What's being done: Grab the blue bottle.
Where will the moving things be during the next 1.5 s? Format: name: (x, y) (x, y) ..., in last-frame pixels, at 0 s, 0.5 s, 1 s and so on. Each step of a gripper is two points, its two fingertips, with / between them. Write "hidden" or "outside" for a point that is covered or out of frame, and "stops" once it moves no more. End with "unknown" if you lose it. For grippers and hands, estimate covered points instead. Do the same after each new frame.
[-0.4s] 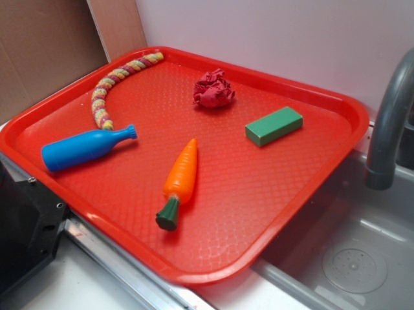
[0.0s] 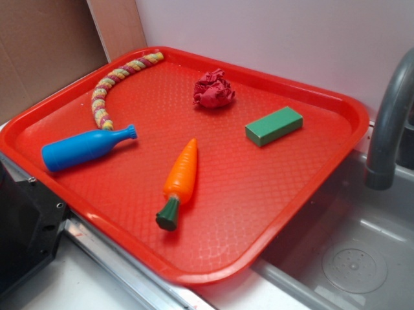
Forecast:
robot's right gripper: outside outside (57, 41)/(51, 66) (67, 134)/(66, 165)

